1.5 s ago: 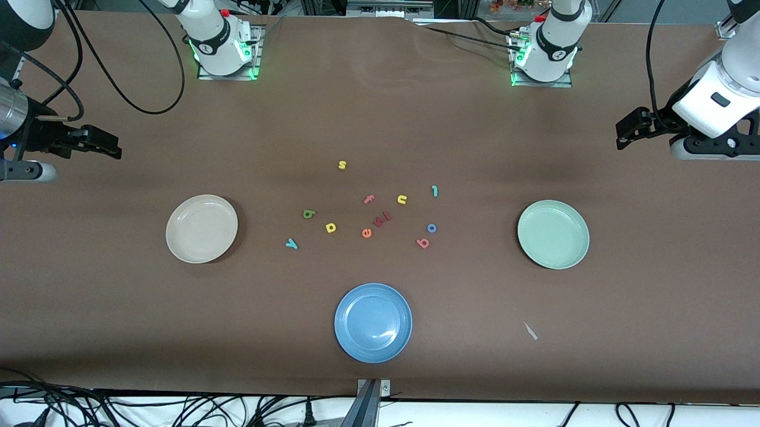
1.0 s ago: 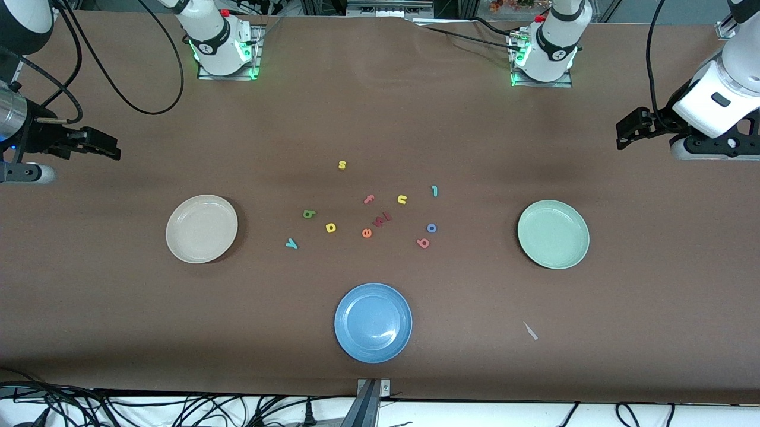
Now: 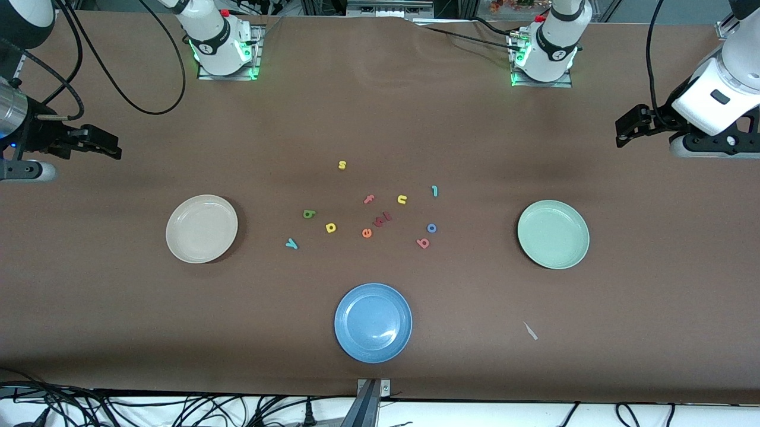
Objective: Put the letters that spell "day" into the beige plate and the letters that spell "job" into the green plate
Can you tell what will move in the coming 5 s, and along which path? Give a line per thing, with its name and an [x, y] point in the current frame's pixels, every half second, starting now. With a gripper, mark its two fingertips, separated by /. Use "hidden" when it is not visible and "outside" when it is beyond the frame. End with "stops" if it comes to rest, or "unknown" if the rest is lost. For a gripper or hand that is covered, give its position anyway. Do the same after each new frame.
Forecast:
robot's left gripper: [619, 142]/[667, 143] [617, 142]/[666, 143] [617, 142]/[665, 143] [616, 141]/[665, 142] [611, 140]/[660, 142] [610, 141]/[659, 142] [598, 141]/[647, 144] [562, 150]/[607, 156] [514, 167]/[555, 171] [475, 197]/[512, 197] [448, 208]/[482, 206]
robot's right gripper: [72, 155]/[118, 155] [71, 155]/[118, 155] [74, 156]/[121, 155] [94, 160]/[140, 159] [116, 174]/[162, 170] [147, 187]/[190, 183] [176, 198]/[215, 195] [204, 208]/[241, 205] [220, 223]/[256, 221] [220, 224]/[256, 223] [228, 225]/[265, 222]

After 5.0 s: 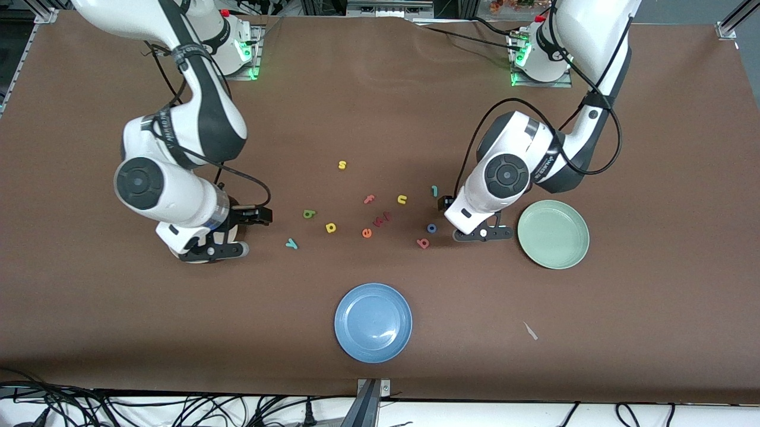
teal letter y: [291, 243] [291, 243] [291, 243] hidden hidden hidden hidden hidden hidden hidden [199, 228]
robot's left gripper: [448, 208]/[483, 206] [443, 207]/[476, 202] [431, 197]/[461, 192] [427, 193]/[450, 189] [431, 192]/[445, 189] [430, 192]/[440, 191] [433, 194]/[436, 193] [468, 205]/[471, 205] [530, 224]/[533, 224] [568, 223]/[571, 223] [560, 219]/[565, 220]
robot's right gripper: [228, 225]/[265, 222] [246, 235]/[278, 221] [263, 253]/[289, 229] [276, 265]/[293, 237] [282, 264]/[296, 237] [284, 260]/[294, 238] [287, 255]/[292, 244] [288, 253]/[291, 246] [250, 251]/[255, 243] [198, 243]/[205, 237] [182, 233]/[200, 221]

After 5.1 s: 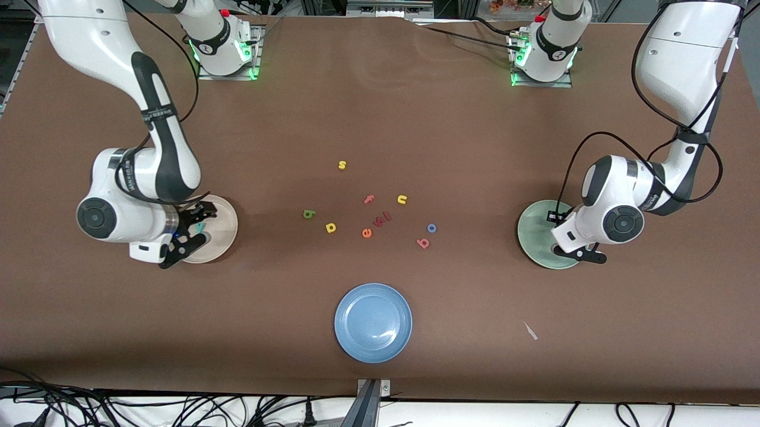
robot's left gripper: [557, 218]/[568, 220] [543, 219]/[574, 225] [520, 219]/[553, 226] [460, 216]/[492, 220] [422, 223]/[453, 223] [420, 227]/[450, 230] [420, 226]/[445, 229] [427, 228]/[441, 230] [432, 231]/[440, 232] [456, 235]/[465, 236] [503, 229]/[512, 230]
robot's right gripper: [188, 231]/[211, 216] [234, 232]/[258, 209] [274, 235]/[292, 208] [288, 230]/[301, 203] [298, 229]/[308, 202] [303, 226]/[309, 207] [308, 221]/[313, 208] [310, 219]/[312, 211] [296, 219]/[300, 211] [221, 222]/[229, 216] [193, 225]/[209, 218]

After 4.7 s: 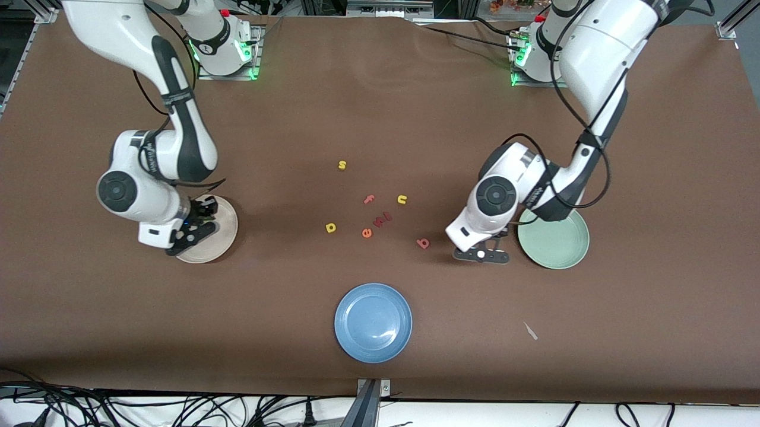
robot's left gripper: [473, 234]/[481, 234] [523, 232]/[532, 233] [531, 221]/[539, 222] [537, 222]/[546, 223] [529, 221]/[557, 226] [516, 223]/[549, 231] [522, 236]/[557, 244] [510, 240]/[546, 242] [477, 246]/[510, 238] [436, 248]/[464, 230] [426, 251]/[446, 235]
robot's right gripper: [202, 222]/[210, 217] [207, 228]/[231, 219] [267, 228]/[299, 224] [308, 227]/[339, 224] [318, 229]/[348, 225] [321, 230]/[343, 226] [321, 230]/[341, 227] [322, 230]/[338, 227] [325, 230]/[334, 229] [288, 240]/[298, 238] [211, 236]/[221, 233]

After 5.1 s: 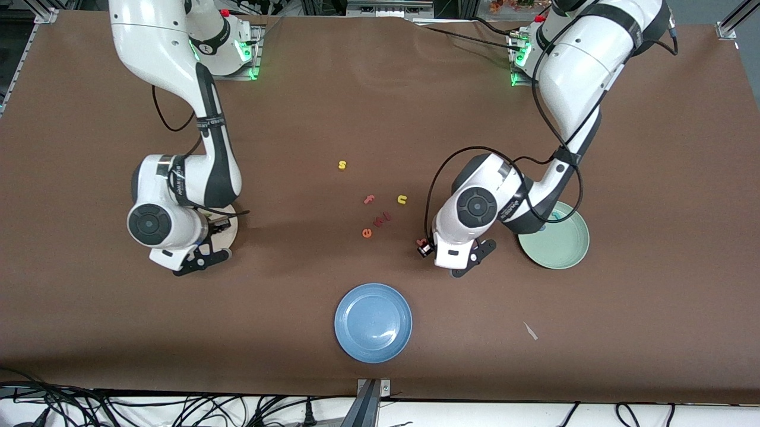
robot's left gripper: [425, 250]/[442, 236] [418, 244]/[430, 235] [416, 247]/[429, 238] [417, 247]/[429, 238] [419, 246]/[426, 241] [420, 249]/[427, 244] [441, 240]/[449, 235] [505, 236]/[515, 233] [561, 236]/[572, 236] [570, 242]/[579, 242] [558, 238]/[567, 239]
robot's right gripper: [207, 233]/[217, 229] [198, 225]/[225, 217] [209, 210]/[244, 202] [202, 202]/[239, 195] [181, 203]/[220, 196] [138, 205]/[177, 198] [100, 173]/[143, 165] [83, 156]/[130, 149] [75, 141]/[124, 134] [62, 141]/[111, 137] [65, 140]/[114, 140]

